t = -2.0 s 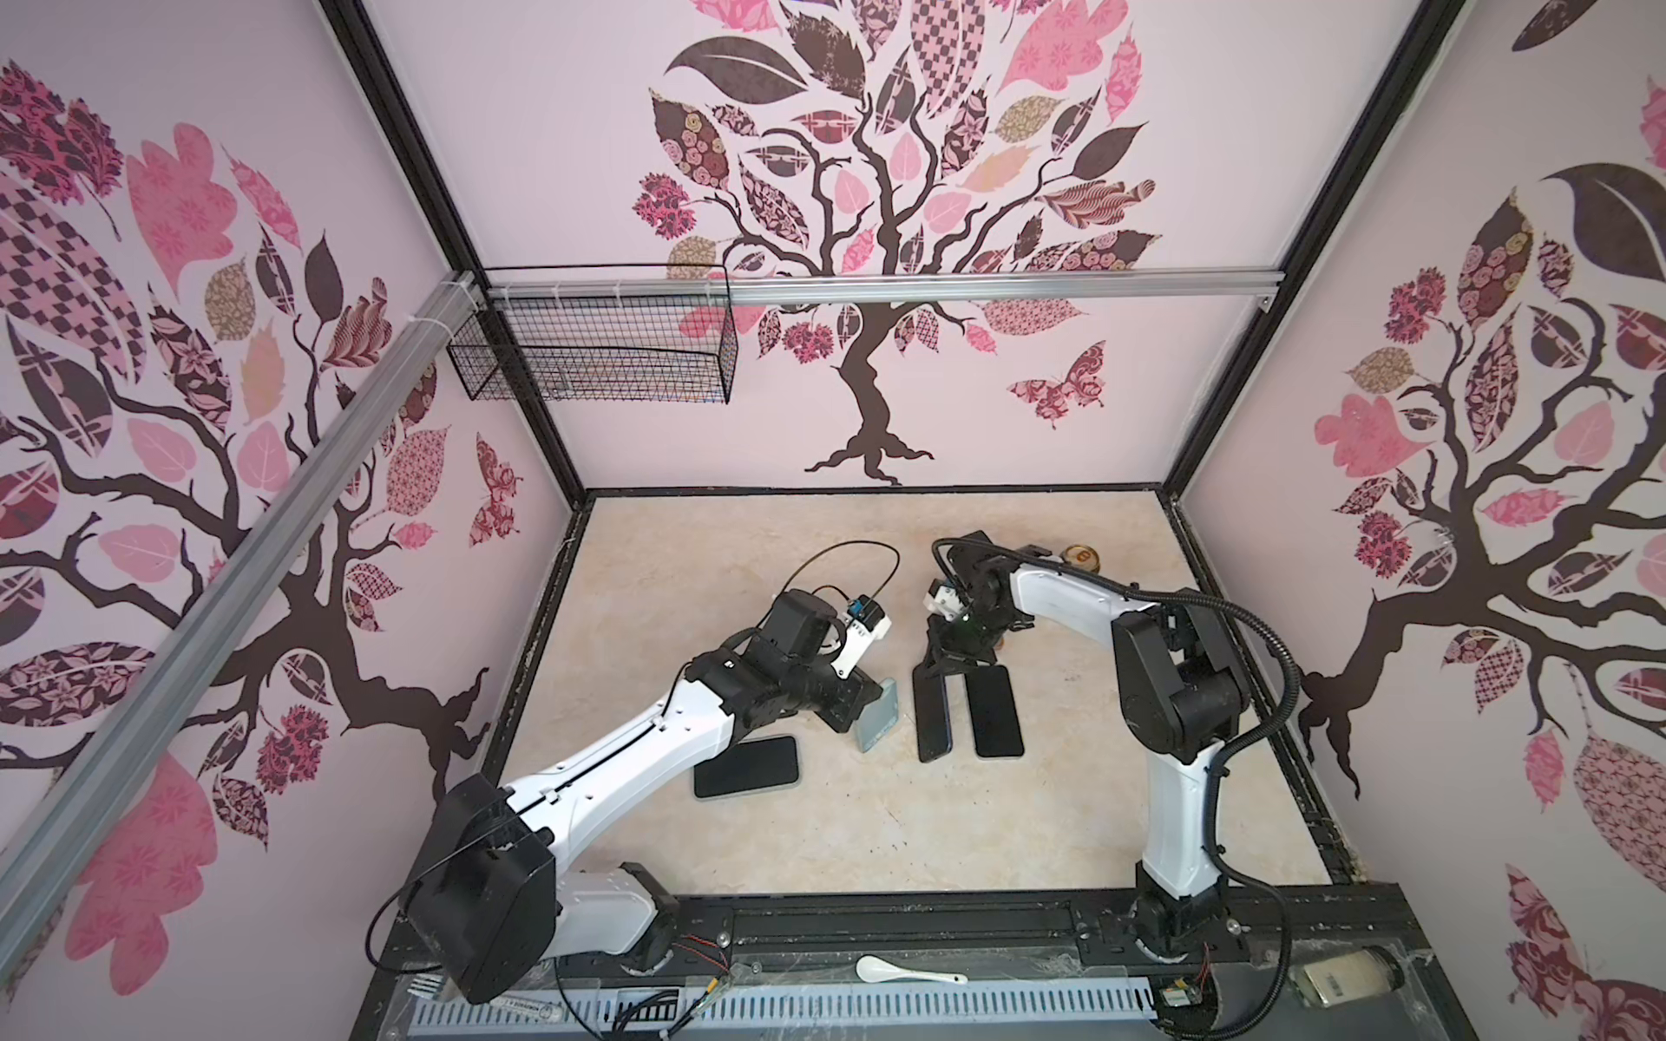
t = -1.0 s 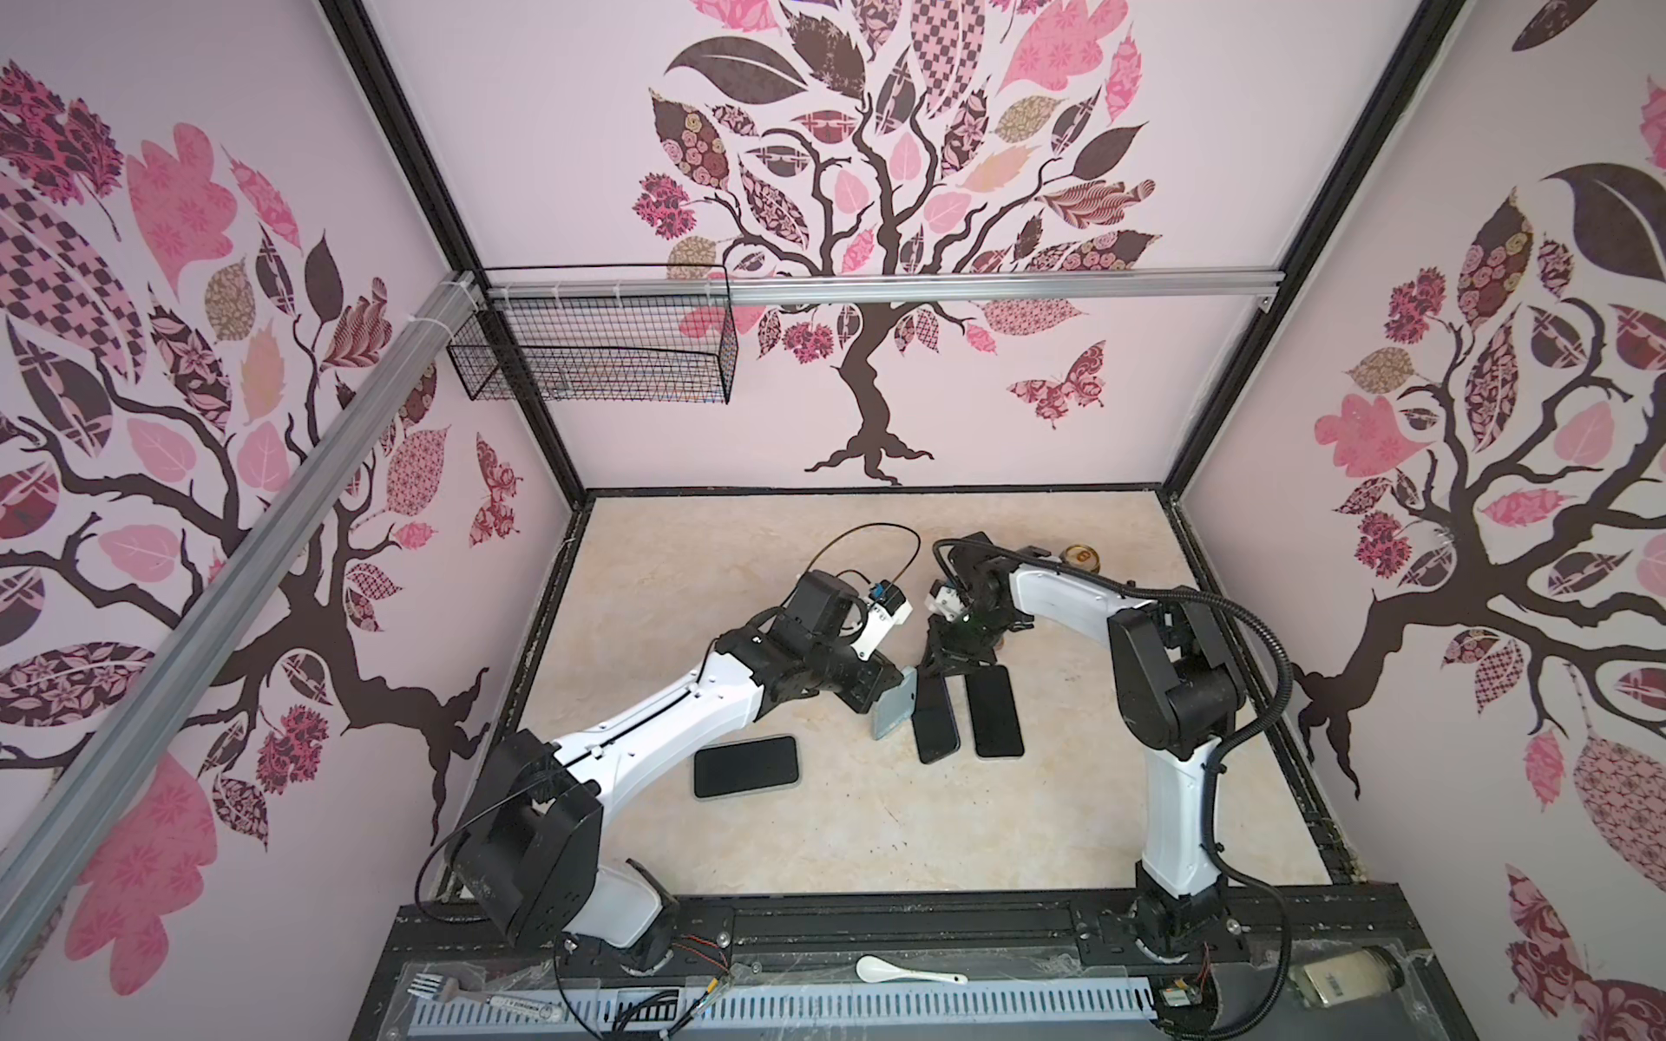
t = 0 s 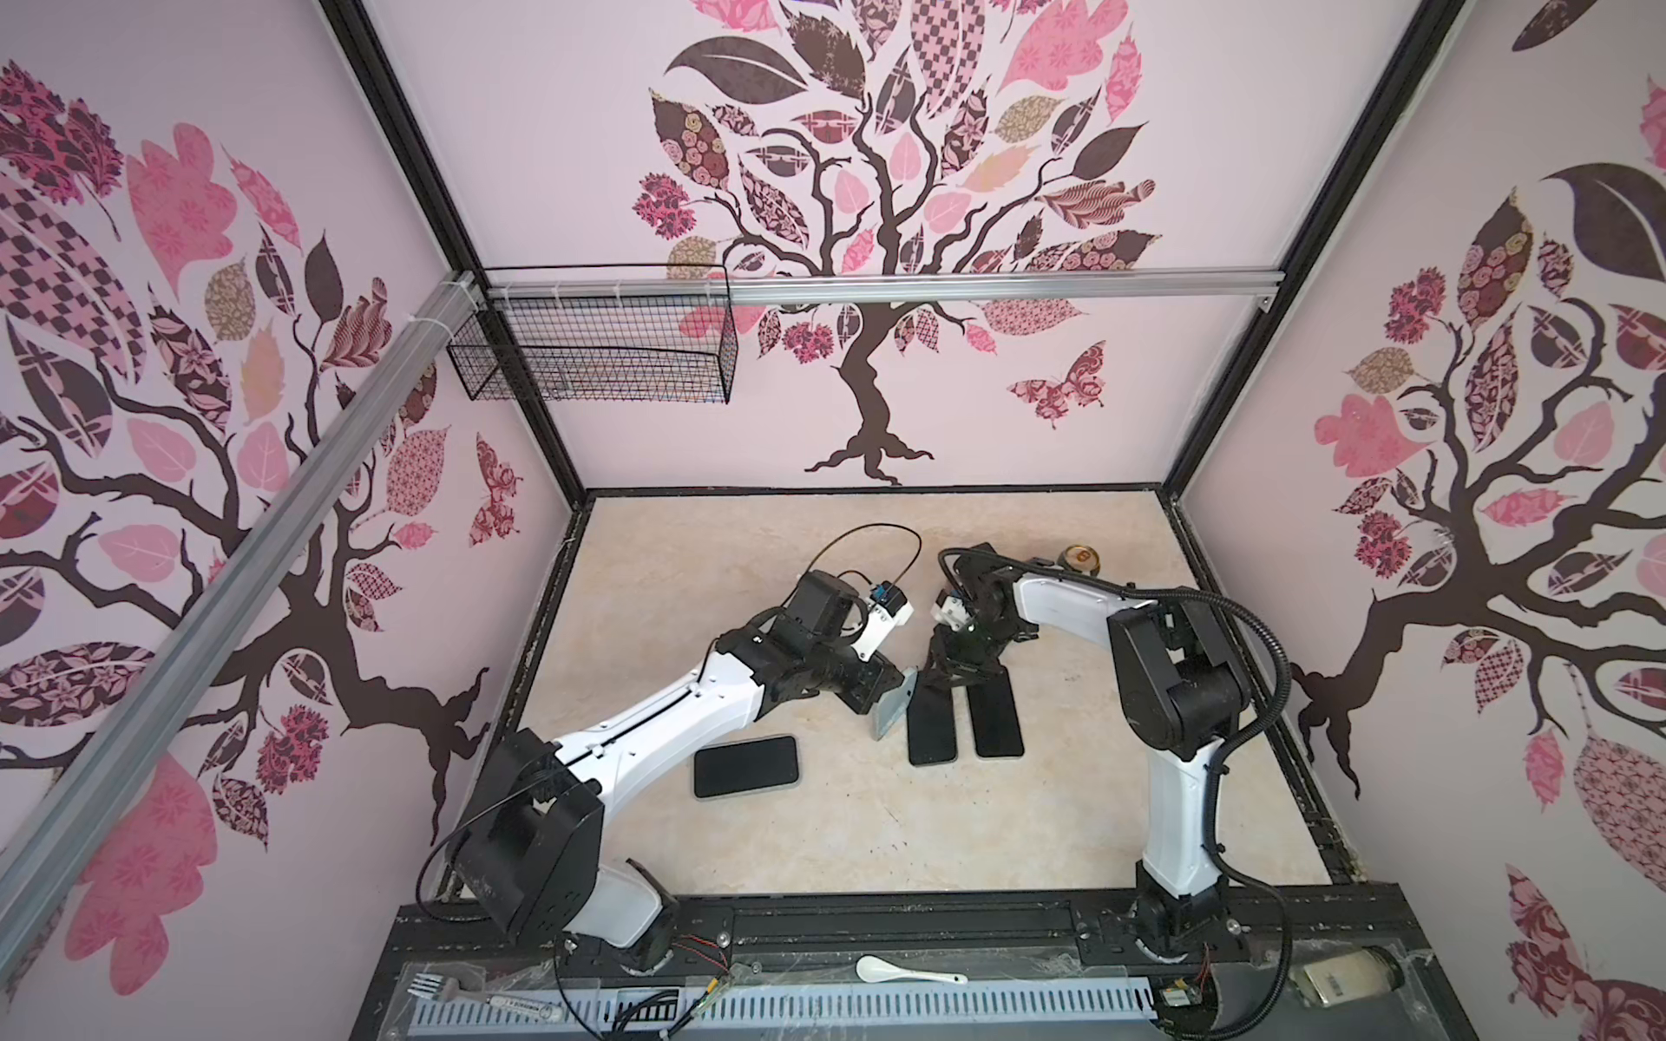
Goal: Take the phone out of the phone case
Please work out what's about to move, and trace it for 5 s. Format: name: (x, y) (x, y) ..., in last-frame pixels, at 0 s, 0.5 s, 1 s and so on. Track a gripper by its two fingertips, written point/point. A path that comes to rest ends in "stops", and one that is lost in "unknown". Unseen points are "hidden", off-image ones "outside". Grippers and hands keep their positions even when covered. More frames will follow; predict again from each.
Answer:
light blue phone case: (890, 703) (890, 703) (881, 693) (850, 663) (875, 684) (877, 684) (879, 684) (903, 649) (922, 620) stops
robot's left gripper: (897, 678)/(899, 679) (898, 678)/(899, 680) (892, 676)/(893, 678) (835, 636)/(837, 637) (846, 651)/(847, 651) (849, 650)/(850, 651) (850, 647)/(850, 648) (825, 627)/(850, 647) (778, 615)/(831, 623) (781, 610)/(842, 609) (789, 598)/(848, 598)
robot's right gripper: (925, 681)/(943, 685) (929, 677)/(952, 681) (938, 667)/(962, 670) (940, 623)/(971, 615) (903, 666)/(920, 635) (896, 675)/(905, 655) (900, 659)/(900, 658) (917, 635)/(918, 634) (939, 609)/(940, 608) stops

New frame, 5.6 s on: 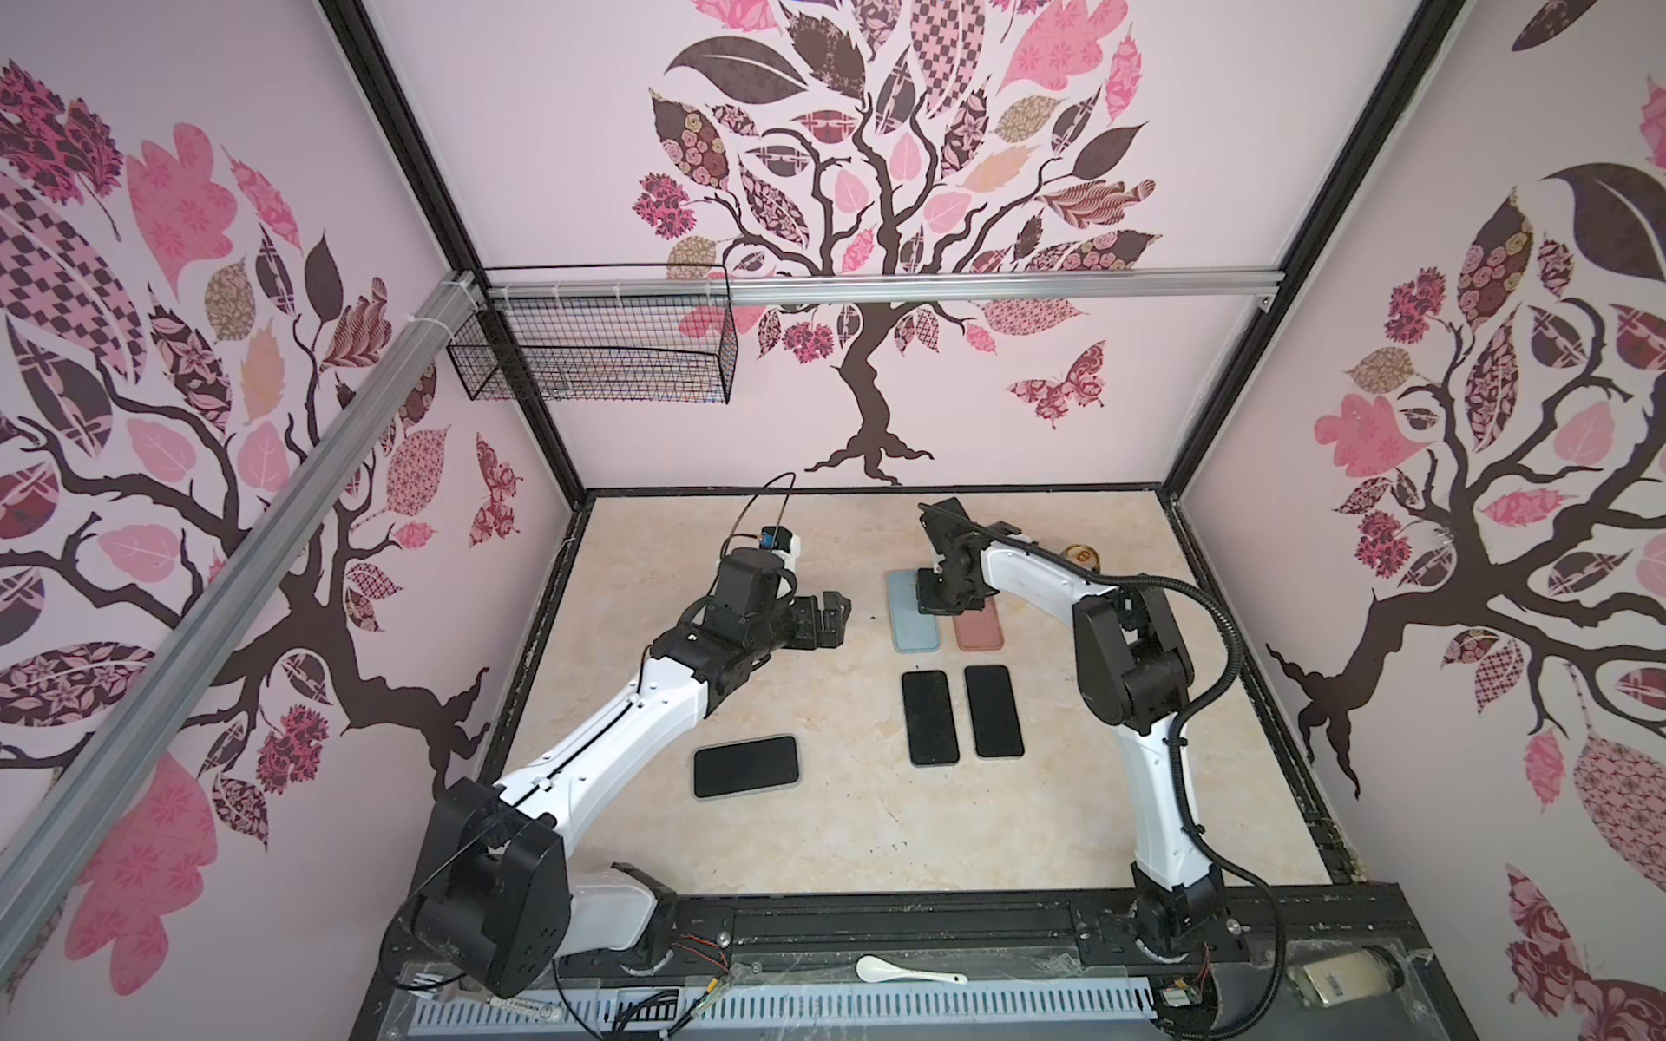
robot's left gripper: (788, 603)/(848, 604) (786, 613)/(846, 614) (753, 612)/(818, 610) (698, 699)/(764, 683) (647, 725)/(704, 683) (639, 727)/(685, 676) (635, 730)/(680, 678) (633, 730)/(677, 678) (638, 728)/(682, 677) (638, 728)/(682, 678) (626, 698)/(676, 653)
robot's right gripper: (936, 606)/(937, 606) (935, 609)/(942, 609) (923, 602)/(942, 604) (884, 653)/(919, 647) (791, 754)/(824, 699) (769, 798)/(778, 729) (764, 796)/(766, 729) (773, 791)/(775, 727) (770, 794)/(770, 736) (768, 794)/(767, 743) (797, 792)/(802, 739)

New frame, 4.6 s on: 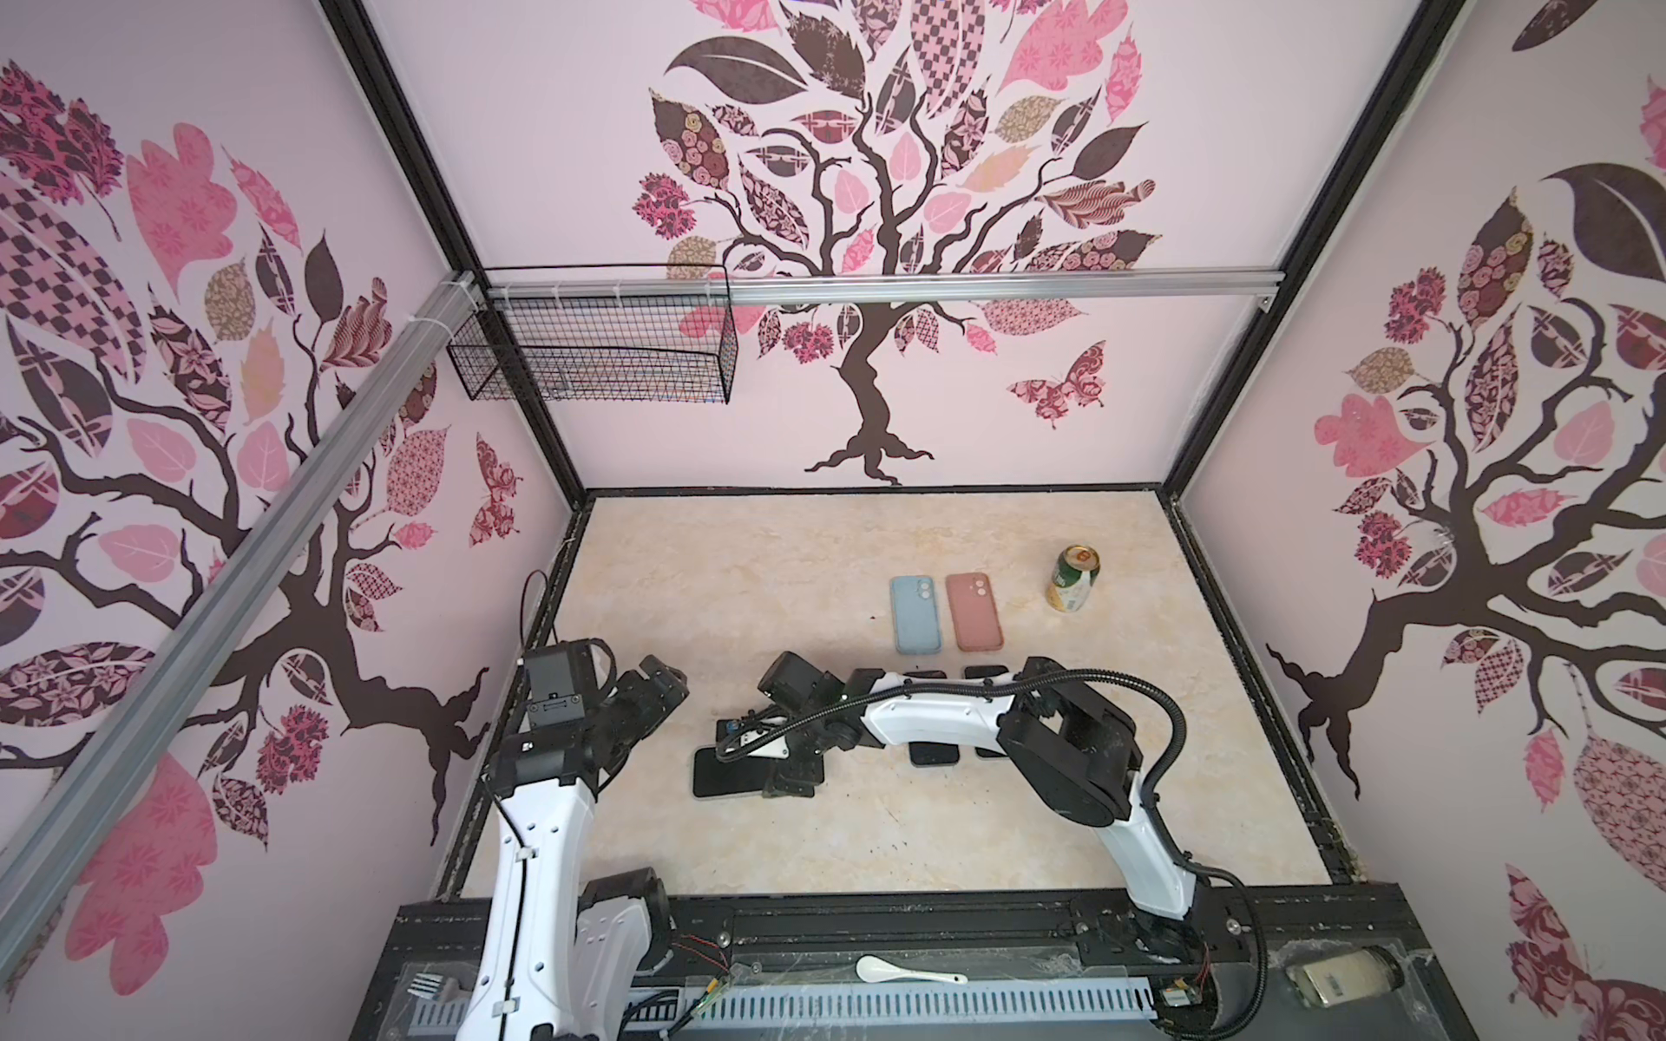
black phone in pale case: (745, 765) (778, 757) (823, 729) (864, 692) (859, 703) (862, 703) (846, 669) (846, 618) (858, 593) stops
robot's left gripper: (636, 725)/(682, 676) (624, 691)/(675, 647) (675, 679)/(726, 647) (765, 667)/(808, 661) (818, 677)/(831, 677) (826, 679)/(830, 680) (807, 661)/(812, 661) (800, 606)/(804, 606) (809, 587)/(812, 587) stops
robot's right gripper: (768, 794)/(768, 742) (801, 785)/(809, 731) (845, 757)/(860, 702) (883, 725)/(888, 665) (882, 731)/(882, 669) (883, 730)/(884, 668) (891, 687)/(925, 618) (931, 591)/(965, 576) (942, 587)/(942, 579) (919, 600)/(909, 592) (920, 583)/(910, 579)

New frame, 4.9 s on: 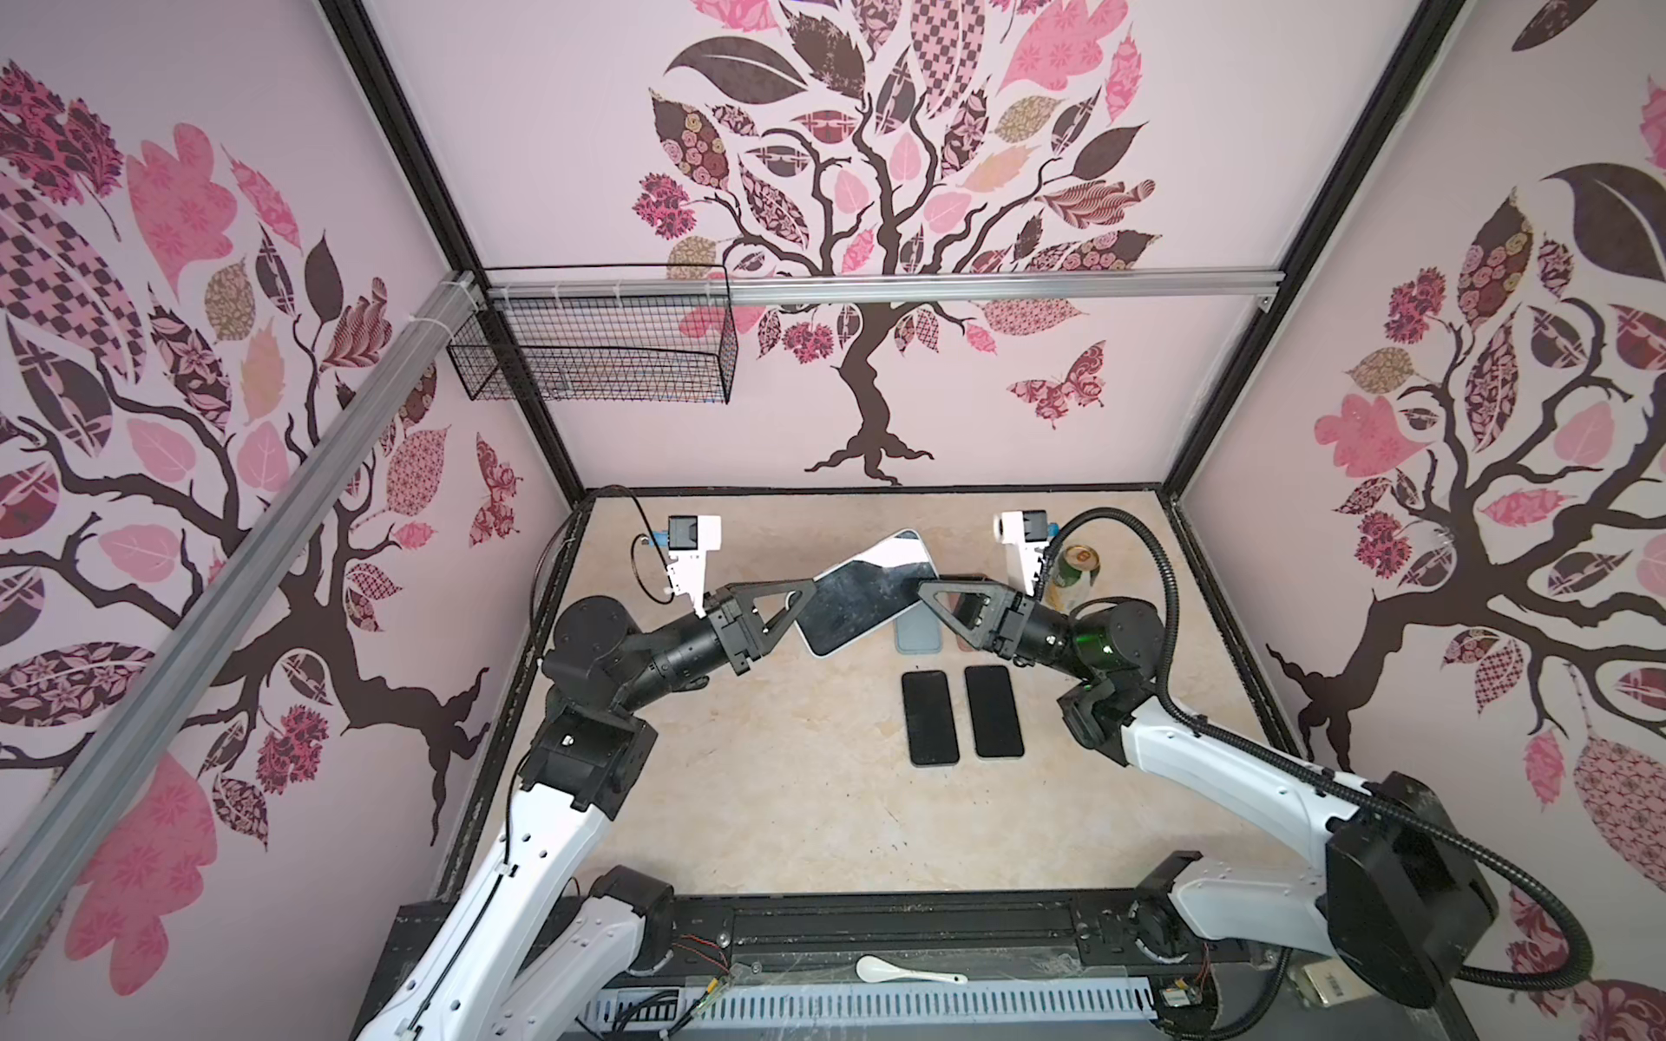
black phone in pale case: (867, 591) (873, 591) (880, 601) (885, 622) (890, 629) (896, 626) (886, 618) (862, 614) (869, 625) (869, 637) (860, 667)
robot's left gripper: (812, 587)/(814, 588) (815, 594)/(817, 595) (812, 606)/(829, 631) (842, 641)/(849, 660) (857, 655)/(863, 669) (859, 663)/(861, 669) (854, 664)/(857, 669) (820, 636)/(826, 639) (845, 657)/(850, 660) (828, 658)/(834, 663) (814, 687)/(818, 695)
robot's right gripper: (920, 587)/(910, 582) (917, 583)/(915, 581) (932, 564)/(930, 561) (928, 589)/(925, 586) (937, 599)/(934, 594) (944, 590)/(940, 585) (951, 611)/(939, 580) (956, 606)/(977, 571) (948, 627)/(972, 589) (944, 642)/(962, 597) (930, 676)/(929, 619)

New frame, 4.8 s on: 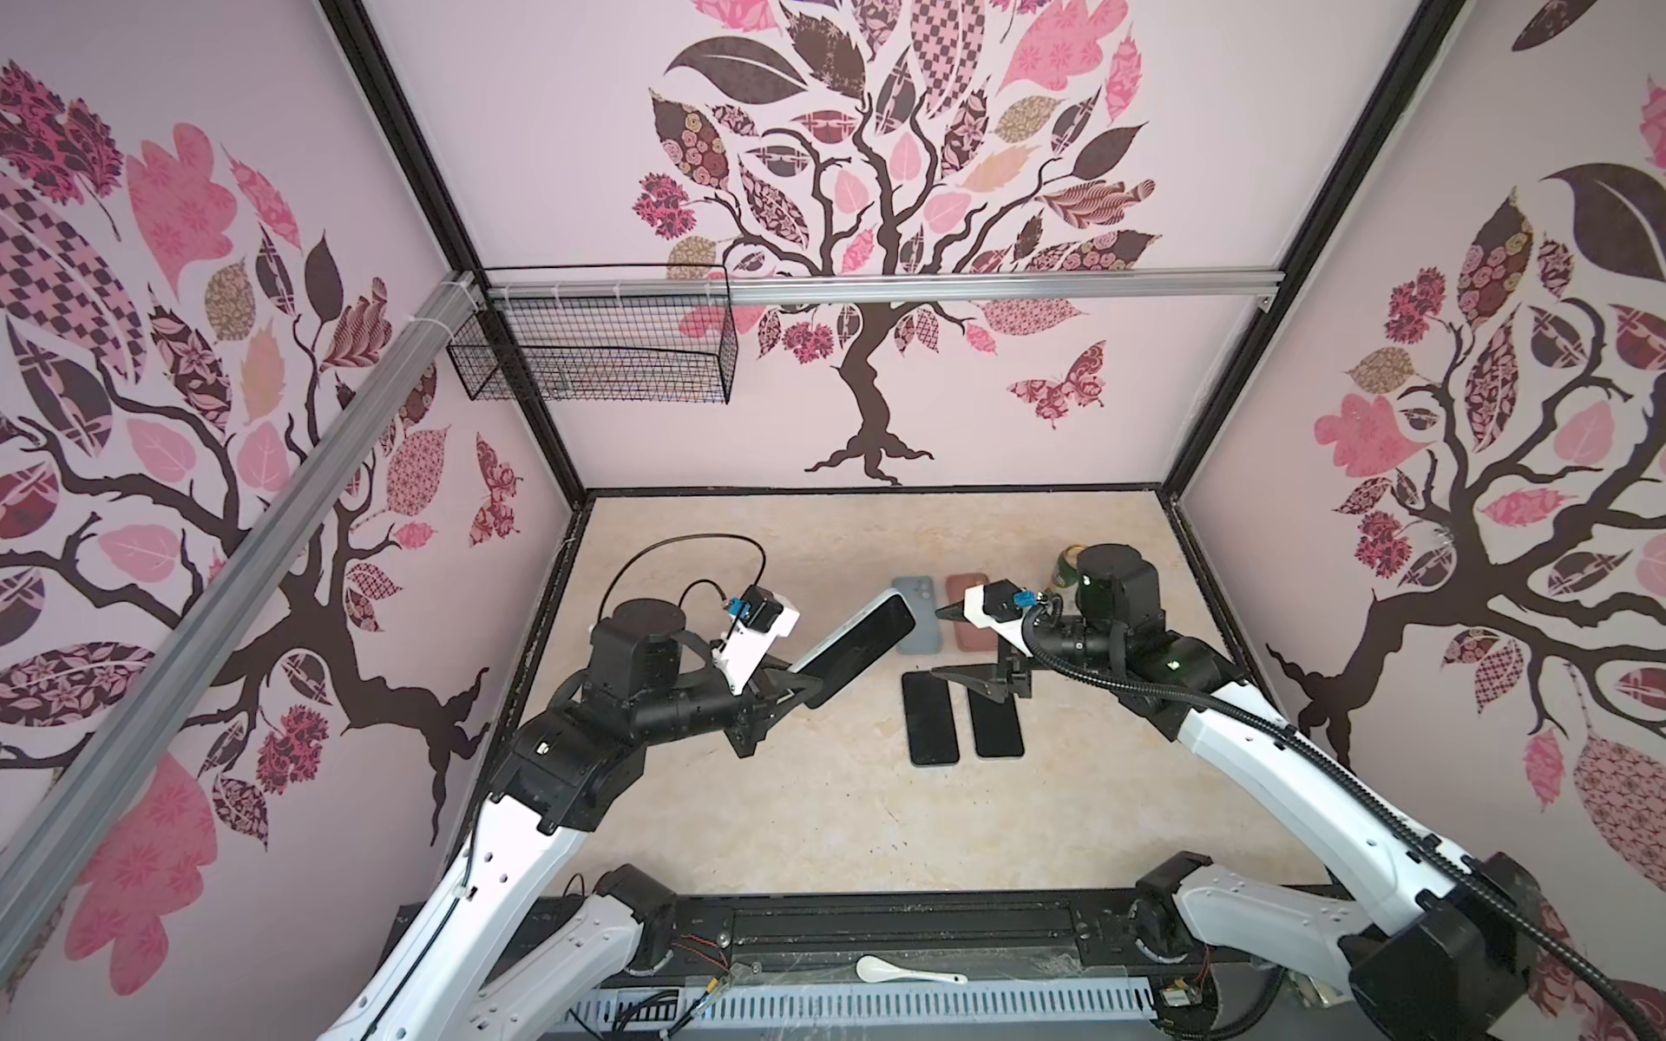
black phone in pale case: (854, 648) (869, 695) (869, 705) (873, 706) stops
robot's left gripper: (815, 677)/(819, 684) (820, 709)/(823, 718) (821, 715)/(823, 724) (826, 708)/(827, 717) stops
robot's right gripper: (933, 670)/(938, 616) (932, 694)/(930, 636) (959, 725)/(958, 661) (944, 735)/(938, 697) (935, 727)/(931, 696) (937, 728)/(933, 705) (936, 730)/(933, 711) (936, 730)/(935, 720) (937, 734)/(935, 725) (936, 729)/(936, 727) (940, 741)/(934, 708)

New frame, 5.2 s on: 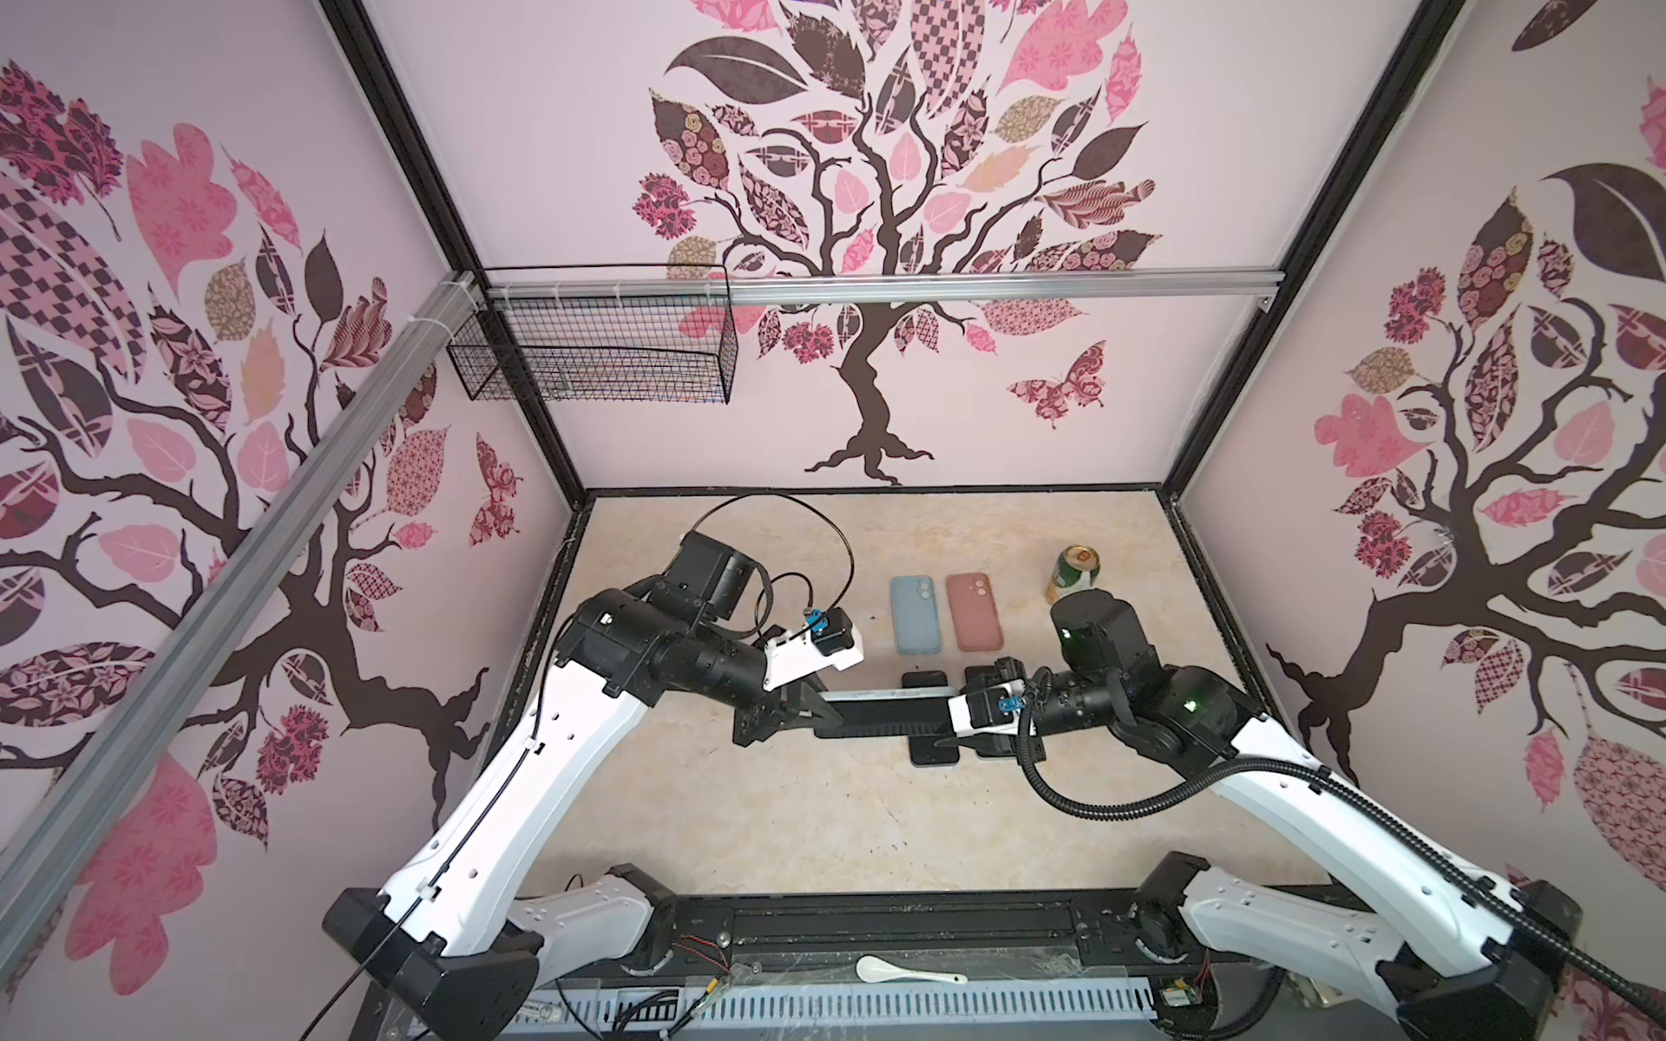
robot's right gripper: (938, 743)/(932, 712) (938, 742)/(933, 718) (936, 741)/(933, 726) (932, 744)/(930, 731) (927, 753)/(924, 739) (925, 760)/(922, 746) (923, 760)/(919, 747) (922, 761)/(919, 749) (923, 752)/(920, 743) (924, 742)/(923, 735) (925, 725)/(925, 719)

